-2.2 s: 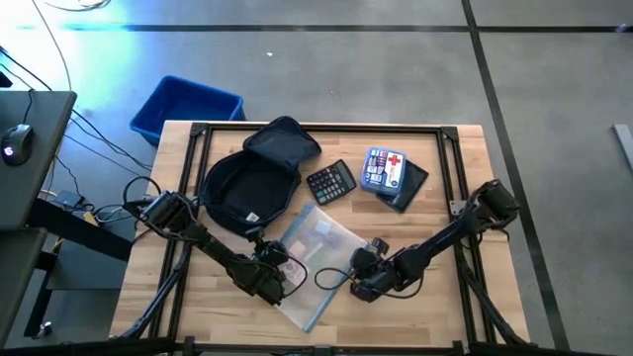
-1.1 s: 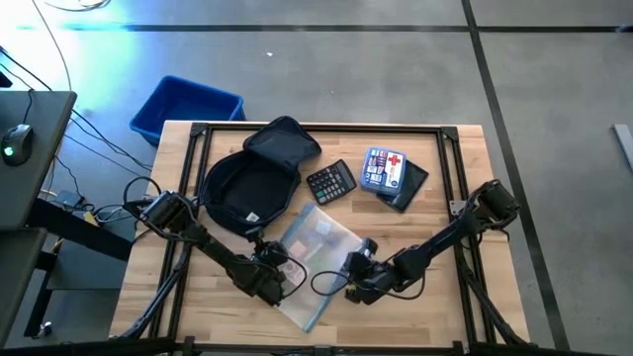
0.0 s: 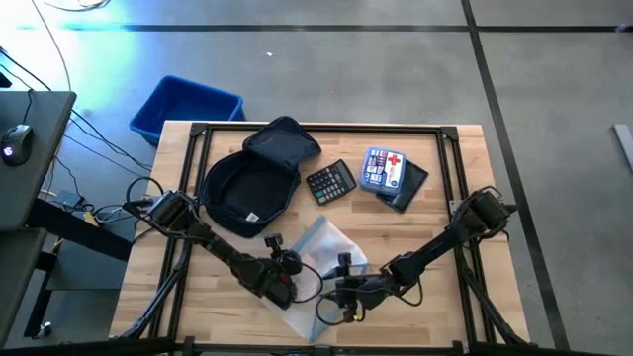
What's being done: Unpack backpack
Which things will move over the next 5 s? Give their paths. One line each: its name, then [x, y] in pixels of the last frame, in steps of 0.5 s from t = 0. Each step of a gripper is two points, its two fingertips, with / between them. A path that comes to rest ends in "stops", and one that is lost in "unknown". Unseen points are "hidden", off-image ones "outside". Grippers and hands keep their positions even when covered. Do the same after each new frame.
clear case of green paper clips: hidden hidden hidden [354, 256] [376, 249] [372, 227] [368, 210] stops
robot's left gripper: [295, 255]/[295, 255] [292, 255]/[292, 255] [292, 256]/[292, 256] [277, 245]/[277, 245] [278, 247]/[278, 247] [281, 248]/[281, 248] [280, 250]/[280, 250] [282, 251]/[282, 251] [287, 253]/[287, 253] [283, 253]/[283, 253] [287, 259]/[287, 259]
robot's right gripper: [320, 293]/[319, 280] [331, 295]/[328, 277] [329, 282]/[329, 276] [353, 292]/[353, 292] [371, 243]/[371, 243] [366, 212]/[370, 205] [361, 296]/[361, 281] [340, 288]/[340, 278] [339, 302]/[339, 292] [330, 293]/[330, 283] [324, 291]/[324, 281]

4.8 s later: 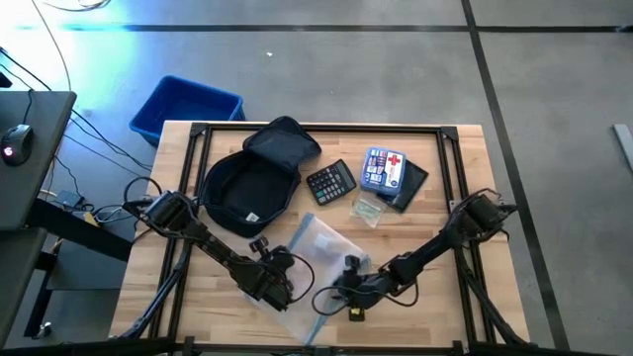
pink and white patterned box: [299, 284] [299, 282] hidden hidden hidden [323, 274] [323, 276] [321, 275] [313, 273] stops
slim purple pack: hidden hidden hidden hidden hidden [323, 242] [318, 241] [316, 241] [311, 237] stops
small pink eraser: [302, 259] [302, 257] hidden hidden hidden [305, 249] [302, 252] [300, 251] [295, 248] stops
robot's left gripper: [282, 258]/[282, 258] [280, 253]/[280, 253] [295, 268]/[295, 268] [296, 261]/[296, 261] [289, 253]/[289, 253] [273, 252]/[273, 252] [276, 261]/[276, 261] [279, 260]/[279, 260] [266, 251]/[266, 251] stops
robot's right gripper: [332, 296]/[331, 286] [320, 284]/[321, 272] [322, 287]/[323, 270] [316, 304]/[314, 282] [326, 302]/[325, 282] [343, 291]/[344, 274] [343, 297]/[347, 276] [328, 307]/[332, 286] [348, 286]/[353, 268] [344, 269]/[347, 263] [343, 262]/[343, 261]

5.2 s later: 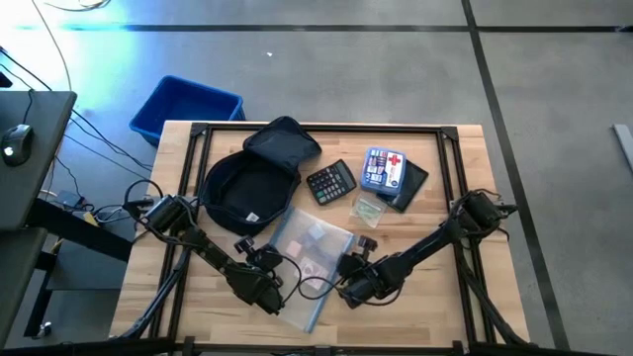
translucent zip pouch with blue trim: [304, 267] [305, 267] [307, 269] [312, 271] [310, 272] [313, 270] [312, 270] [312, 269] [319, 274] stops
pink and white patterned box: [313, 273] [313, 273] [315, 274] [320, 275] hidden hidden hidden hidden hidden [353, 286] hidden
slim purple pack: [310, 237] [311, 238] [314, 240] [315, 243] hidden [318, 245] [318, 245] hidden [326, 250] stops
small pink eraser: [294, 248] [296, 249] [300, 251] [301, 254] hidden [307, 256] [307, 256] hidden [315, 260] stops
robot's left gripper: [267, 253]/[267, 253] [268, 253]/[268, 253] [274, 256]/[274, 256] [277, 264]/[277, 264] [291, 273]/[291, 273] [299, 278]/[299, 278] [291, 274]/[291, 274] [285, 270]/[285, 270] stops
robot's right gripper: [342, 259]/[342, 258] [333, 267]/[333, 267] [321, 290]/[323, 275] [320, 288]/[324, 266] [321, 292]/[324, 270] [330, 284]/[334, 263] [336, 286]/[338, 267] [344, 289]/[345, 270] [361, 297]/[360, 277] stops

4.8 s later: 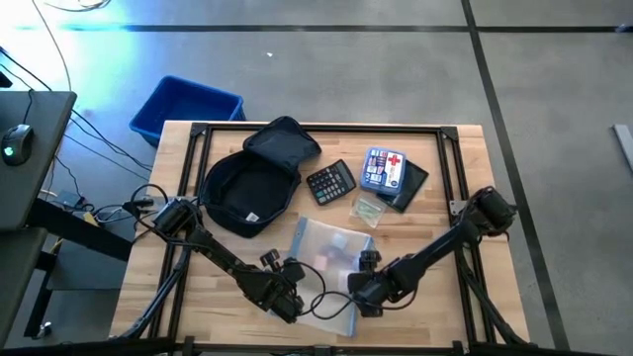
translucent zip pouch with blue trim: [323, 276] [317, 276] [314, 276] [314, 276] [314, 276] [314, 276] [314, 276] [314, 276] [314, 276] [310, 275] [308, 275]
small pink eraser: [320, 262] [315, 261] [313, 261] stops
robot's right gripper: [362, 297]/[360, 272] [360, 298]/[359, 276] [359, 297]/[358, 277] [358, 295]/[360, 274] [354, 302]/[355, 283] [354, 288]/[354, 286] [366, 289]/[367, 282] [359, 292]/[367, 266] [370, 289]/[375, 271] [379, 256]/[387, 238] [366, 211]/[379, 191]

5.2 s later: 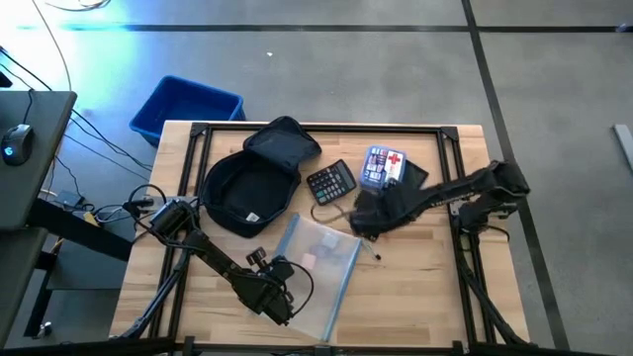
translucent zip pouch with blue trim: [308, 275] [302, 277] [296, 272] [297, 266] [299, 265] [298, 267] [297, 267] [297, 267] [296, 269] [295, 270] [302, 265]
slim purple pack: [321, 253] [317, 254] [312, 249] [308, 244] [316, 249] [347, 257] [365, 208] [368, 191] [377, 204] stops
small pink eraser: [308, 261] [303, 262] [297, 259] [293, 251] [295, 251] hidden hidden hidden [302, 267] [301, 269] hidden
robot's left gripper: [277, 272]/[277, 272] [273, 271]/[273, 271] [274, 263]/[274, 263] [276, 264]/[276, 264] [275, 266]/[275, 266] [272, 264]/[272, 264] [274, 266]/[274, 266] [274, 269]/[274, 269] [275, 270]/[275, 270] [276, 265]/[276, 265] [290, 266]/[290, 266]
robot's right gripper: [368, 217]/[381, 195] [366, 307]/[366, 280] [317, 286]/[320, 266] [317, 259]/[323, 242] [329, 253]/[329, 252] [363, 260]/[363, 260] [378, 212]/[378, 212] [377, 196]/[377, 196] [381, 214]/[386, 209] [346, 272]/[346, 260] [307, 285]/[307, 269]

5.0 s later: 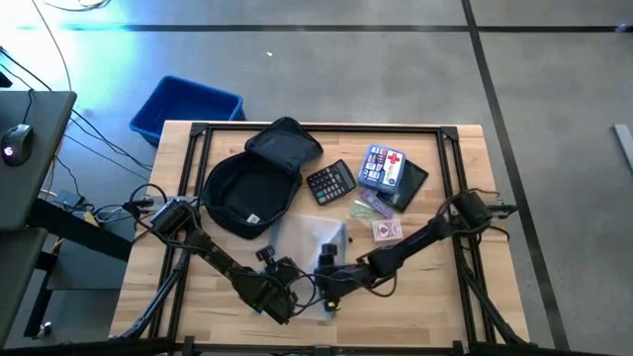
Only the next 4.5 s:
translucent zip pouch with blue trim: [302, 265] [301, 265] [300, 266] [295, 268] [293, 270] [292, 272] [287, 274] [288, 275] [298, 279] [313, 287]
robot's left gripper: [290, 266]/[290, 266] [291, 268]/[291, 268] [281, 266]/[281, 266] [271, 266]/[271, 266] [269, 267]/[269, 267] [272, 269]/[272, 269] [264, 260]/[264, 260] [284, 238]/[284, 238] [303, 254]/[303, 254] [313, 259]/[313, 259]
robot's right gripper: [307, 285]/[307, 269] [308, 279]/[308, 262] [320, 277]/[319, 271] [346, 280]/[345, 274] [344, 226]/[346, 220] [347, 190]/[356, 180] [346, 259]/[349, 240] [331, 272]/[332, 255] [325, 264]/[327, 247] [321, 262]/[323, 245]

